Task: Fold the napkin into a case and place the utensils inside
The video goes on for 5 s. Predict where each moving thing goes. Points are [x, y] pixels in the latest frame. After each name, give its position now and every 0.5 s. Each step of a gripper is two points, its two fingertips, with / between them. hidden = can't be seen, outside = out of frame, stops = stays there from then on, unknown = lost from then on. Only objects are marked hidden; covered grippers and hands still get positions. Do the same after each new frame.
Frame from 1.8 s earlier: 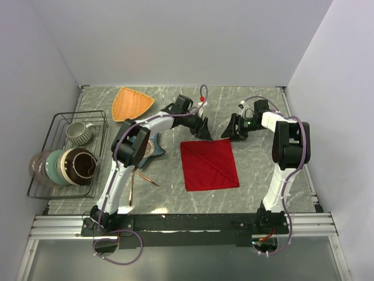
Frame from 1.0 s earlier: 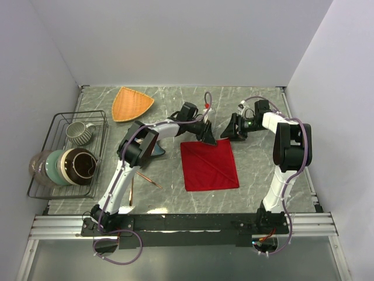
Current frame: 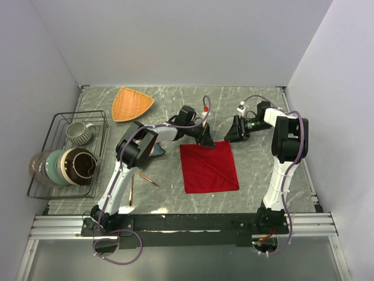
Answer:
red cloth napkin: [209, 167] [209, 167] [209, 167] [209, 168] [210, 169] [210, 170] [210, 156] [208, 132] [206, 127] [204, 149] [203, 156]
robot's left gripper: [216, 147]/[216, 147] [216, 148]/[216, 148] [216, 146]/[216, 147] [198, 141]/[199, 143] [190, 150]/[190, 151] [187, 150]/[187, 150] [186, 138]/[186, 138] [187, 101]/[187, 101] [183, 124]/[183, 124] [182, 162]/[182, 162] [182, 172]/[182, 172]
robot's right gripper: [224, 139]/[229, 141] [223, 144]/[226, 145] [225, 144]/[225, 144] [225, 145]/[225, 145] [225, 144]/[225, 144] [225, 144]/[225, 144] [227, 134]/[227, 134] [231, 105]/[231, 105] [224, 134]/[224, 134] [220, 171]/[220, 171] [221, 179]/[221, 179]

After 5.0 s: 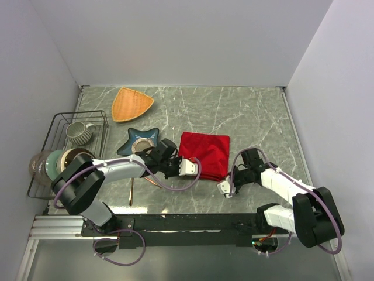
robot's left gripper: [182, 173]/[182, 173] [181, 170]/[180, 181] [180, 163]/[181, 170] [178, 168]/[177, 174] [176, 171]/[176, 174] [177, 175]/[177, 175] [178, 177]/[177, 179] [175, 162]/[175, 173] [172, 156]/[176, 165] [186, 174]/[186, 174] [189, 177]/[189, 177]
robot's right gripper: [221, 179]/[221, 179] [228, 185]/[221, 171] [221, 164]/[224, 156] [217, 160]/[219, 158] [219, 157]/[222, 157] [218, 157]/[221, 157] [215, 159]/[218, 160] [199, 165]/[201, 165] [196, 177]/[199, 178] [198, 176]/[200, 177] [202, 178]/[205, 179]

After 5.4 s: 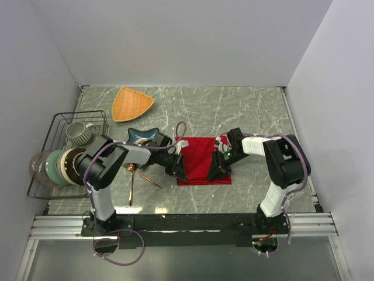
robot's left gripper: [187, 180]/[187, 180] [184, 159]/[186, 161] [178, 149]/[180, 151] [175, 145]/[178, 147] [174, 143]/[177, 144] [172, 138]/[175, 139] [172, 138]/[175, 139] [172, 138]/[175, 139] [172, 138]/[175, 139] [173, 130]/[178, 132] [175, 133]/[180, 134]
robot's right gripper: [206, 177]/[210, 179] [222, 143]/[227, 145] [226, 133]/[232, 136] [223, 135]/[228, 137] [223, 135]/[224, 135] [223, 136]/[223, 136] [222, 137]/[222, 137] [217, 138]/[222, 138] [219, 135]/[227, 135] [222, 141]/[225, 141] [221, 142]/[221, 142]

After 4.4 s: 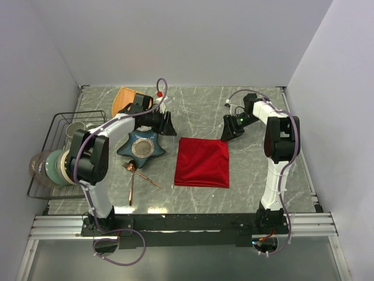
red cloth napkin: [202, 163] [202, 163] [201, 164] [201, 164] [201, 165] [201, 167] [200, 170] [200, 173] stops
robot's left gripper: [172, 133]/[176, 135] [176, 131]/[180, 132] [178, 140]/[183, 141] [181, 141]/[182, 141] [179, 142]/[182, 143] [169, 132]/[177, 134] [163, 131]/[172, 133] [160, 133]/[168, 135] [176, 135]/[180, 143] [183, 139]/[184, 149] [186, 144]/[186, 150]
robot's right gripper: [221, 141]/[225, 140] [222, 141]/[222, 141] [221, 143]/[221, 143] [221, 142]/[221, 142] [222, 143]/[222, 143] [218, 150]/[218, 150] [216, 164]/[216, 164] [220, 173]/[220, 173] stops

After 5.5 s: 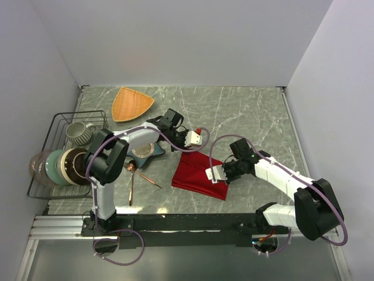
robot's left gripper: [188, 149]/[188, 150] [186, 156]/[186, 157] [183, 165]/[183, 166] [182, 165]/[182, 166] [183, 164]/[182, 166] [183, 163]/[182, 166] [184, 160]/[182, 168] [189, 160]/[187, 171] [188, 167]/[187, 170] stops
robot's right gripper: [222, 175]/[222, 175] [222, 176]/[222, 176] [226, 182]/[223, 173] [231, 173]/[233, 163] [228, 162]/[233, 157] [222, 172]/[227, 169] [224, 172]/[224, 172] [226, 173]/[226, 173] [228, 173]/[228, 173] [226, 167]/[226, 167] [210, 162]/[211, 162]

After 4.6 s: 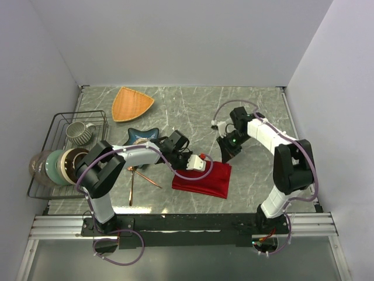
robot's left gripper: [187, 169]/[187, 169] [188, 169]/[188, 169] [187, 168]/[187, 169] [189, 154]/[191, 163] [192, 167]/[192, 168] [192, 168]/[192, 168] [192, 168]/[192, 168] [192, 167]/[192, 169] [198, 140]/[202, 145] [217, 154]/[217, 154] [221, 160]/[221, 160]
robot's right gripper: [223, 163]/[223, 163] [209, 166]/[210, 166] [210, 167]/[211, 167] [210, 167]/[211, 166] [211, 163]/[214, 162] [223, 157]/[229, 157] [226, 165]/[227, 165] [226, 171]/[226, 171] stops

